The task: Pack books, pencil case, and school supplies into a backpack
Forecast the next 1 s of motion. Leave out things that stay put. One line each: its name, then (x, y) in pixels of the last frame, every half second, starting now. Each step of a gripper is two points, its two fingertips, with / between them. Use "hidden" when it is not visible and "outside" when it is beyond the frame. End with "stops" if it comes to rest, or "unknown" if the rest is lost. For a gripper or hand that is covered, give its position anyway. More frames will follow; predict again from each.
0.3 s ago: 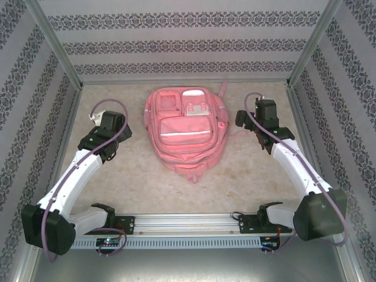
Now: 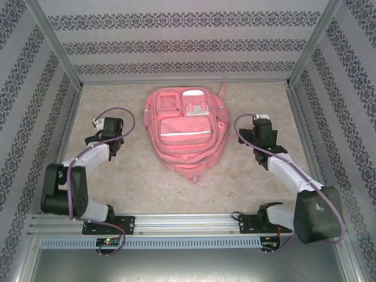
robot's left gripper: (82, 142)/(100, 130) (95, 137)/(114, 129) (100, 134)/(120, 127)

